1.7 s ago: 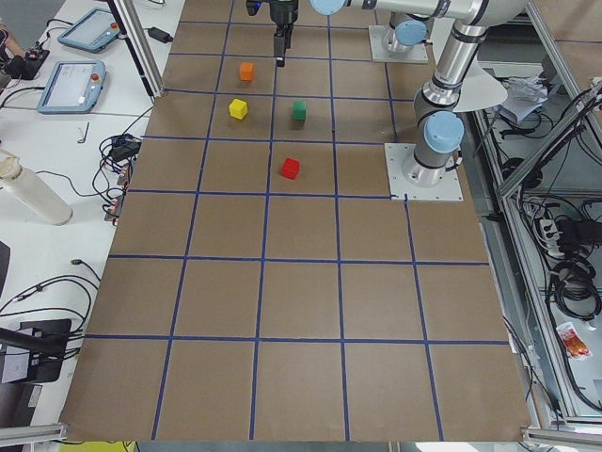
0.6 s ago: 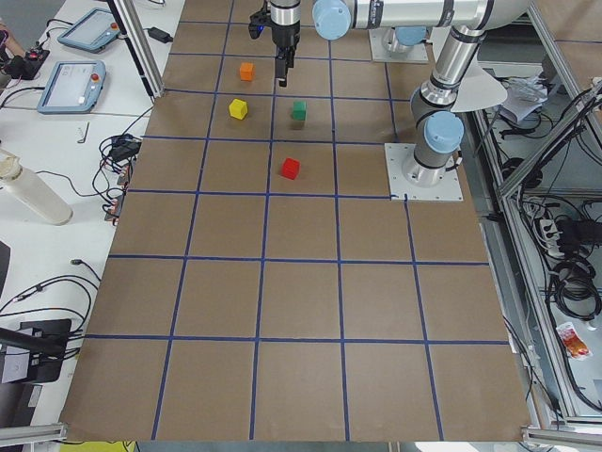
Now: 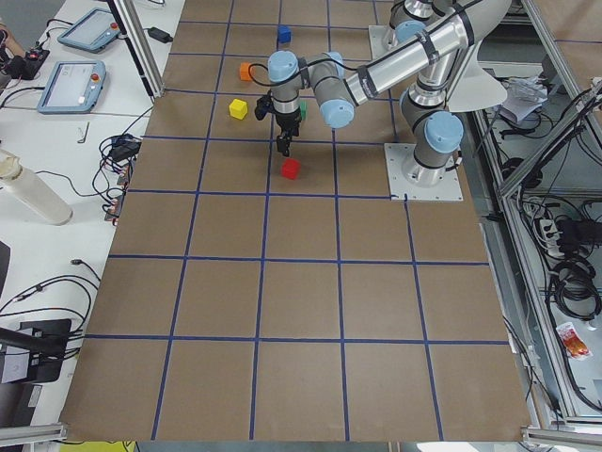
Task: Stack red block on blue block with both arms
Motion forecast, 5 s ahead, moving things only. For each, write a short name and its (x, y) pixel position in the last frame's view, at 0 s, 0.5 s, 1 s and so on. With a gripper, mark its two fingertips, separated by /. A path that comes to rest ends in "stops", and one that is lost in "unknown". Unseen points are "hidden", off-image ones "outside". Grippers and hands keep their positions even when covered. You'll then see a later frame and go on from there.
red block: (291, 169) (291, 169) (291, 169) (288, 165) (284, 160) (280, 134) (277, 105) (274, 88) stops
robot's left gripper: (287, 155)/(296, 137) (288, 168)/(297, 149) (285, 176)/(293, 158) (287, 178)/(294, 162) (282, 169)/(287, 159) (271, 129)/(274, 119) (274, 96)/(276, 87) (272, 94)/(274, 85) (270, 95)/(273, 86) (263, 89)/(268, 73) (273, 92)/(280, 74)
robot's right gripper: outside outside outside outside outside outside outside outside outside outside (294, 2)/outside

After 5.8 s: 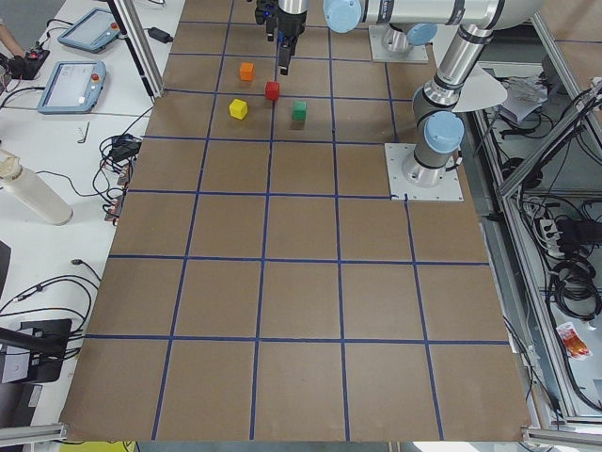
red block: (272, 90) (272, 90) (272, 90) (272, 81) (272, 64) (273, 47) (273, 38) hidden hidden hidden hidden
robot's right gripper: (268, 58)/(271, 46) (269, 82)/(271, 68) (271, 94)/(273, 81) (273, 97)/(275, 85) (272, 90)/(274, 82) (273, 50)/(276, 43) (279, 17)/(279, 10) (283, 13)/(281, 7) (285, 21)/(282, 15) (286, 26)/(283, 21) (286, 27)/(283, 21)

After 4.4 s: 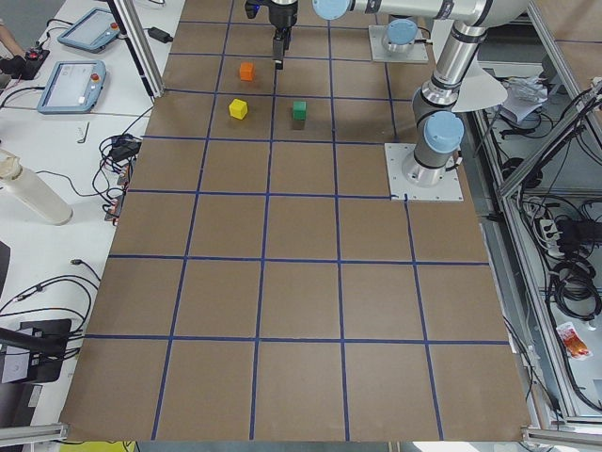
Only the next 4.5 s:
robot's right gripper: (286, 26)/(283, 20) (286, 27)/(283, 21) (287, 27)/(284, 22) (286, 28)/(284, 22) (287, 28)/(283, 21) (287, 21)/(282, 11) outside outside outside outside

